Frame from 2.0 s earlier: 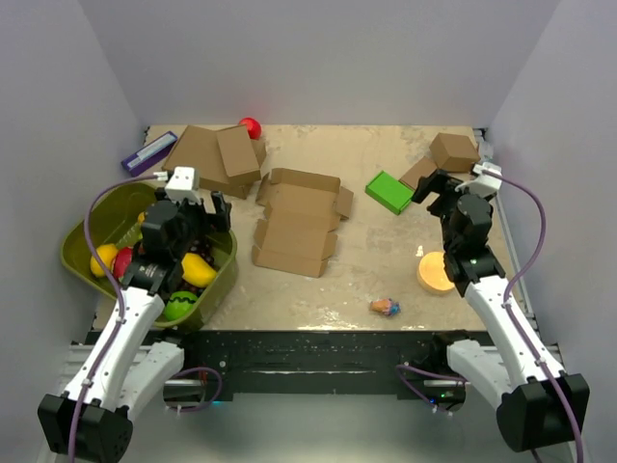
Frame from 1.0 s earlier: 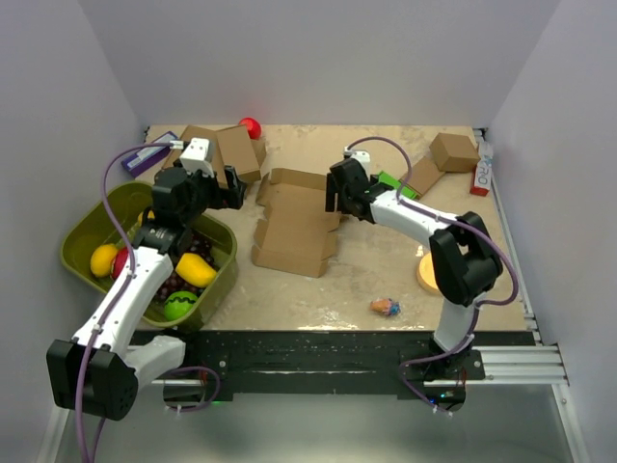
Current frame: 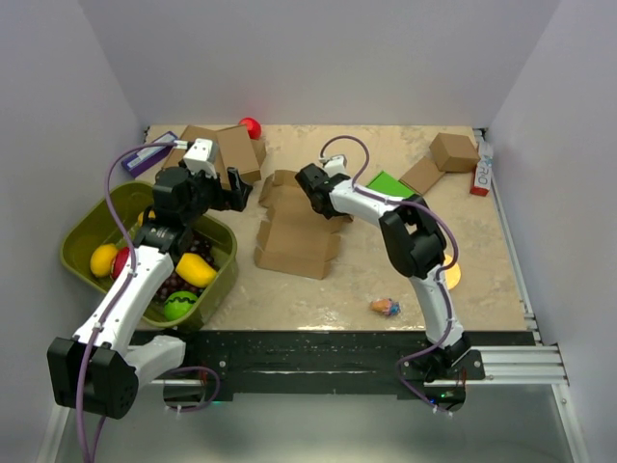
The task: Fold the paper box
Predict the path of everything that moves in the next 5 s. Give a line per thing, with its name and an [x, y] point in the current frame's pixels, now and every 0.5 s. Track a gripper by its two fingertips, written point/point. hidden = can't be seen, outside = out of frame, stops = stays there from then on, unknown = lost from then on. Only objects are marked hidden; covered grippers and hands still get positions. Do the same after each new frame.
brown cardboard box blank: [301, 224] [320, 204] [337, 190] [314, 184] [308, 186] [307, 193] [315, 207] [323, 236] [332, 237] [336, 243] [338, 244]
robot's left gripper: [220, 180]/[251, 186] [228, 180]/[257, 188] [253, 148]/[276, 165] [262, 162]/[275, 184] [252, 159]/[269, 174] [253, 161]/[262, 168] [256, 174]/[256, 174] [268, 200]/[268, 200] [273, 209]/[273, 209] [281, 212]/[281, 212] [283, 212]/[283, 212]
robot's right gripper: [354, 206]/[355, 206] [357, 175]/[357, 175] [364, 164]/[365, 164] [370, 156]/[370, 156] [367, 158]/[367, 158] [361, 167]/[362, 167] [377, 175]/[383, 175] [359, 201]/[384, 209] [336, 197]/[345, 212] [348, 192]/[352, 212] [362, 189]/[365, 210]

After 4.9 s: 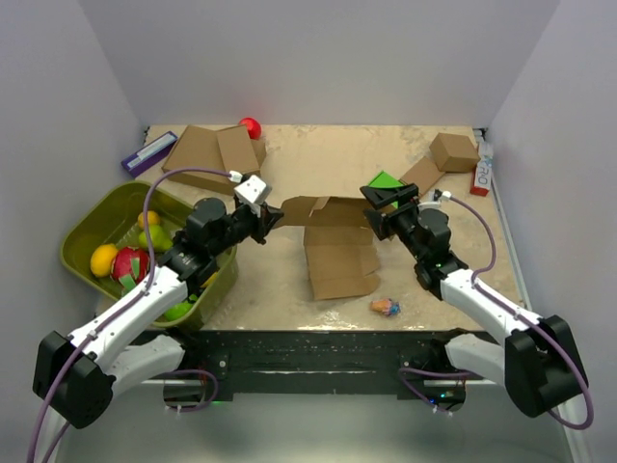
brown cardboard box blank: [337, 244] [339, 246] [344, 246] [360, 242] [362, 241] [365, 242] [365, 243] [367, 243] stops
robot's left gripper: [283, 212]/[283, 212] [285, 213]/[285, 213] [287, 217]/[287, 217] [278, 205]/[295, 217] [343, 253]/[351, 264] [351, 258]/[355, 264] [348, 266]/[350, 269] [336, 276]/[337, 277] [332, 264]/[341, 275] [320, 231]/[335, 247] [309, 228]/[324, 240]
robot's right gripper: [362, 188]/[364, 210] [358, 196]/[360, 210] [356, 203]/[356, 204] [356, 207]/[356, 207] [358, 207]/[358, 208] [362, 208]/[362, 209] [361, 210]/[361, 210] [362, 210]/[362, 210] stops

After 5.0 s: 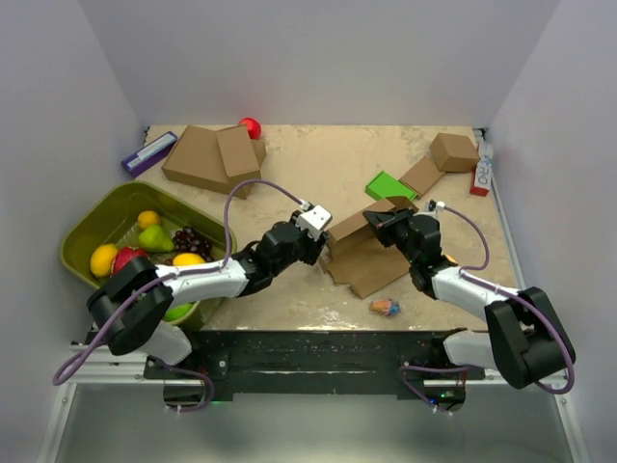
robot's left gripper: [310, 228]/[325, 240] [321, 225]/[334, 235] [298, 217]/[322, 234] [299, 249]/[319, 267] [313, 246]/[327, 259] [320, 240]/[332, 250] [313, 229]/[330, 240] [317, 238]/[339, 248] [326, 255]/[347, 263] [327, 263]/[346, 269] [331, 264]/[341, 267]

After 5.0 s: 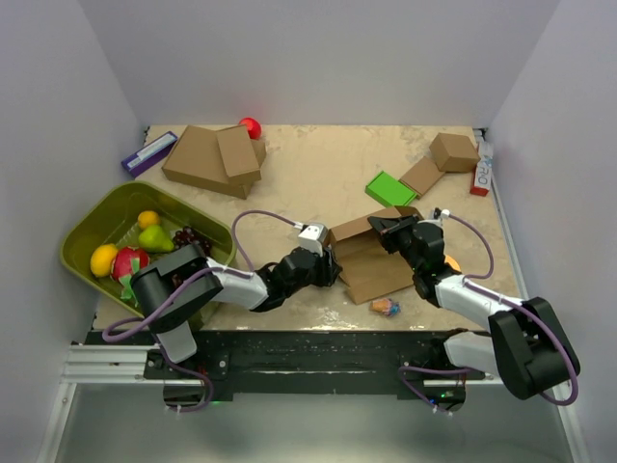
brown cardboard box blank: [374, 254] [373, 254] [373, 254] [373, 254] [373, 254] [374, 256] [378, 261] [382, 264] [383, 265] [381, 265] [371, 268]
robot's left gripper: [331, 264]/[341, 267] [329, 269]/[336, 271] [326, 271]/[334, 274] [309, 269]/[324, 274] [303, 251]/[318, 260] [327, 244]/[334, 252] [332, 249]/[338, 257] [340, 251]/[347, 259] [338, 248]/[353, 259] [336, 245]/[347, 252] [335, 242]/[339, 244]
robot's right gripper: [370, 219]/[370, 219] [370, 220]/[370, 220] [370, 220]/[370, 220] [371, 220]/[371, 220] [372, 220]/[372, 220] [373, 221]/[373, 221] [375, 228]/[375, 229] [377, 232]/[377, 232] stops

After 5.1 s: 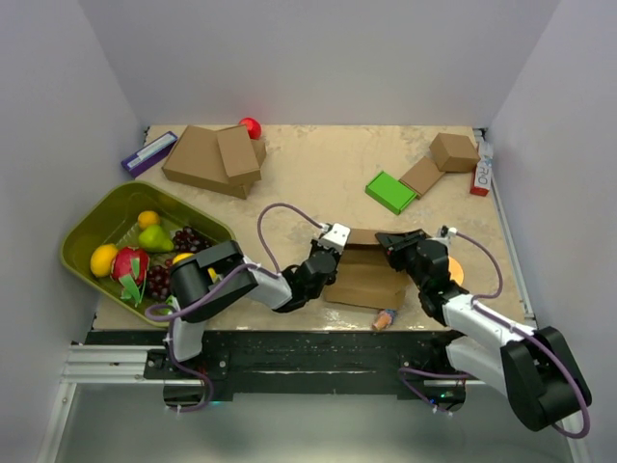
brown cardboard box blank: [367, 268] [341, 267] [332, 273] [332, 273] [332, 273] [328, 271] [327, 272] [330, 275] [332, 278] stops
robot's left gripper: [332, 240]/[335, 241] [307, 234]/[309, 235] [305, 235]/[306, 236] [296, 243]/[304, 248] [294, 236]/[308, 244] [300, 236]/[303, 238] [299, 238]/[300, 238] [302, 242]/[303, 242] [303, 245]/[304, 245] [301, 254]/[302, 255] [303, 261]/[304, 261]
robot's right gripper: [377, 233]/[379, 239] [369, 219]/[388, 231] [377, 245]/[403, 250] [382, 254]/[409, 260] [378, 253]/[405, 258] [374, 254]/[401, 260] [377, 238]/[399, 250] [362, 242]/[377, 255] [358, 246]/[370, 257] [358, 244]/[361, 250] [362, 247]/[362, 247]

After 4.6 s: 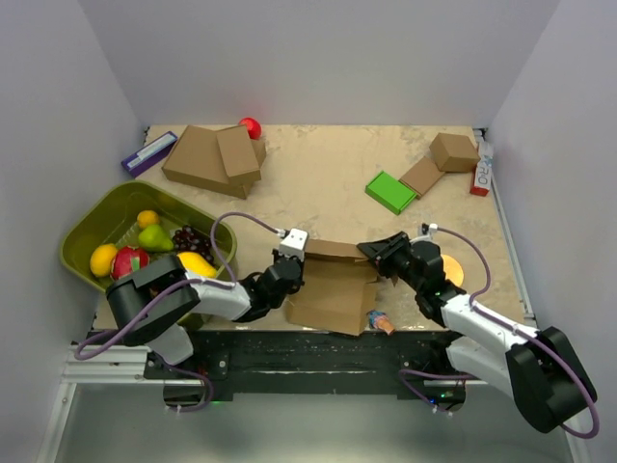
brown cardboard box blank: [334, 286] [335, 281] [332, 276] [330, 274] stops
robot's left gripper: [301, 256]/[302, 256] [303, 260]/[305, 260] [299, 243]/[300, 243] stops
robot's right gripper: [358, 244]/[361, 249] [362, 246]/[363, 249] [361, 238]/[373, 245] [359, 263]/[373, 266] [362, 260]/[373, 263] [355, 256]/[361, 257] [364, 254]/[373, 256] [380, 269]/[381, 270] [361, 258]/[361, 258] [359, 261]/[359, 261] [354, 258]/[361, 260]

